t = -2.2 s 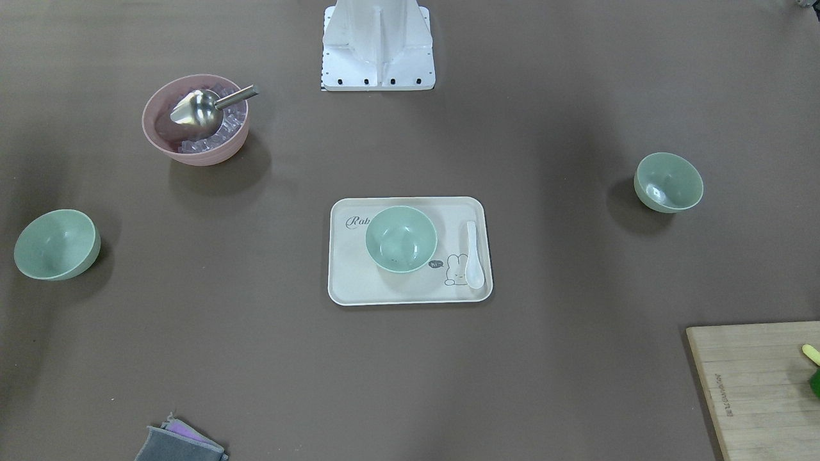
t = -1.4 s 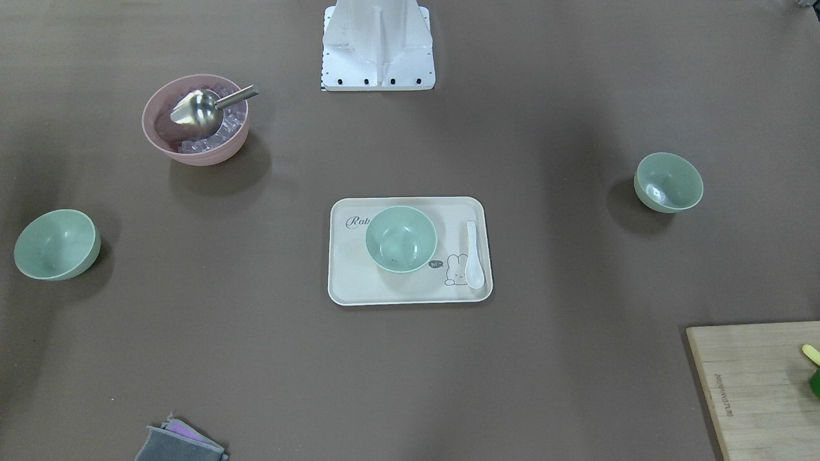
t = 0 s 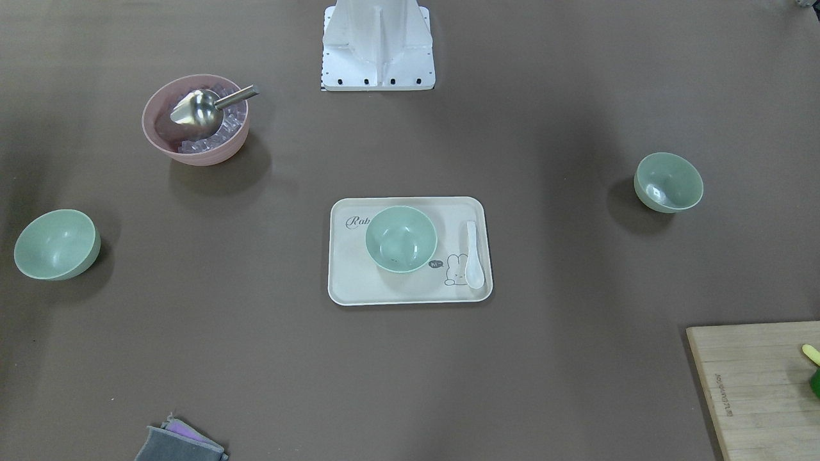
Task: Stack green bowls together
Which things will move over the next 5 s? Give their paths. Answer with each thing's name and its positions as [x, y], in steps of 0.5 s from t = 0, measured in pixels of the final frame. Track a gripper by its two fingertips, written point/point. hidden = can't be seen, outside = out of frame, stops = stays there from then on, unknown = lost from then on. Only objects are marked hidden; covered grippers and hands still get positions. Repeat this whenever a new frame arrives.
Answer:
green bowl: [58, 245] [58, 245] [58, 245] [58, 245] [63, 246] [106, 254] [149, 262] [224, 249] [301, 234] [354, 227] [372, 231]
green bowl: [669, 183] [669, 183] [669, 183] [669, 183] [669, 183] [669, 183] [669, 183] [654, 186] [638, 189] [603, 195] [543, 206]
robot's left gripper: outside outside outside/[808, 203] outside/[797, 207] outside/[793, 209] [809, 212]/[763, 210] [741, 206]/[702, 204] [716, 203]/[684, 199] [688, 199]/[683, 198] [633, 206]/[632, 206] [585, 217]/[583, 217]
robot's right gripper: outside outside [30, 271]/outside [45, 245]/outside [52, 243]/[20, 246] [47, 251]/[44, 251] [107, 262]/[105, 263] [196, 249]/[194, 249] [273, 233]/[271, 233] [335, 223]/[332, 222] [367, 228]/[365, 228]

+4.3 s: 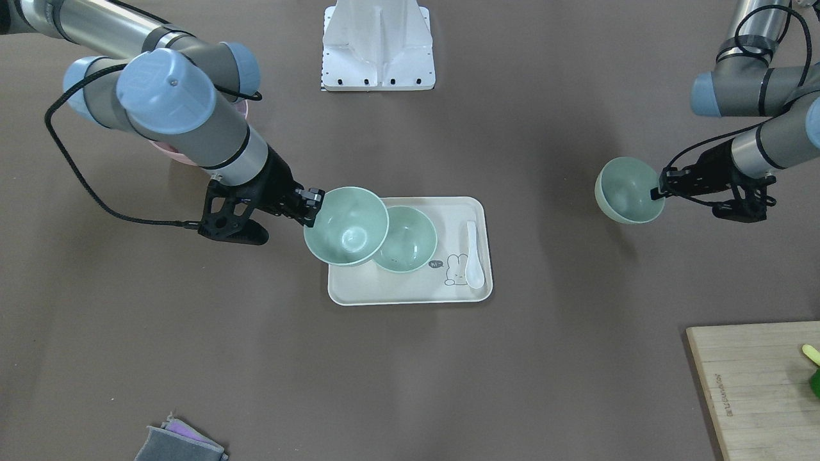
green bowl: [346, 225] [364, 229] [382, 233] [400, 237] stops
green bowl: [629, 191] [569, 201] [509, 212] [448, 222] [427, 228] [407, 234] [397, 236] stops
robot's left gripper: [656, 200]/[654, 200] [606, 212]/[604, 212] [544, 221]/[542, 221] [477, 224]/[475, 224] [432, 233]/[429, 233] [467, 248]/[430, 247] [572, 246]/[534, 243] [730, 250]/[689, 239] outside/[781, 232] outside outside
robot's right gripper: [309, 224]/[307, 224] [359, 228]/[357, 228] [374, 227]/[363, 226] [318, 246]/[282, 240] [219, 264]/[180, 257] [192, 276]/[152, 268] [127, 294]/[88, 287] [7, 307]/outside outside outside outside

